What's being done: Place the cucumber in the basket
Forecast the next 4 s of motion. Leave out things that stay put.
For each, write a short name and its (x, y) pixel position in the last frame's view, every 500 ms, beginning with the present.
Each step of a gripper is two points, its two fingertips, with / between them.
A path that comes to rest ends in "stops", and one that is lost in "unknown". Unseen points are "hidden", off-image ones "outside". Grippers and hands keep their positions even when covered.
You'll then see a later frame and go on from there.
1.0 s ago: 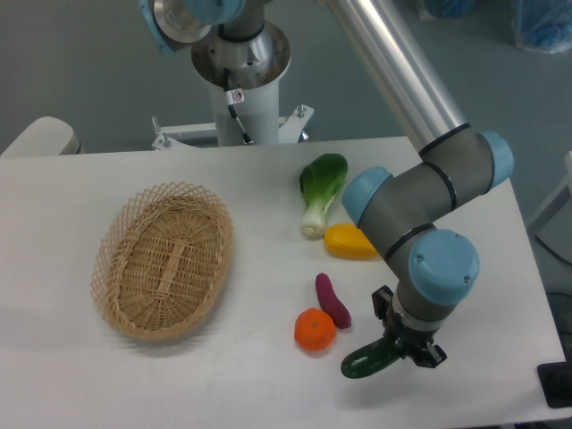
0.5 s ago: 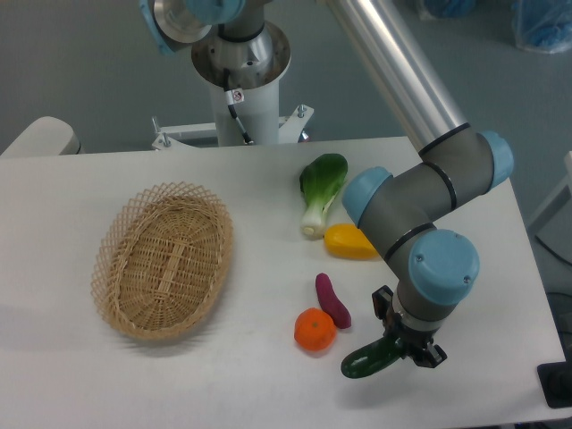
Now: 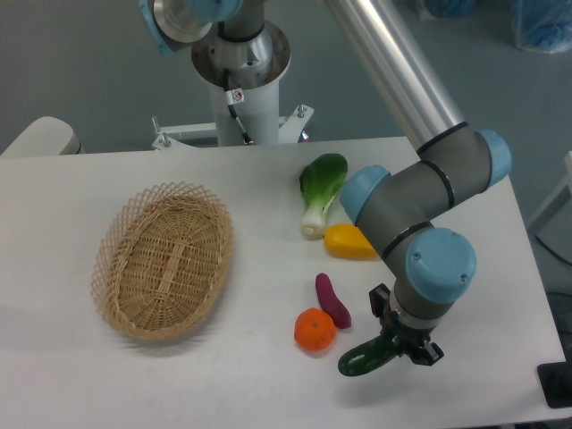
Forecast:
dark green cucumber: (383, 350) (352, 327) (283, 282) (221, 263) (176, 259) (167, 254) (165, 260) stops
gripper: (397, 345)/(397, 345) (367, 321)/(367, 321) (298, 275)/(298, 275) (229, 261)/(228, 260) (183, 257)/(182, 255) (183, 274)/(163, 233) (205, 288)/(182, 248) (266, 326)/(238, 284) (358, 349)/(325, 306)

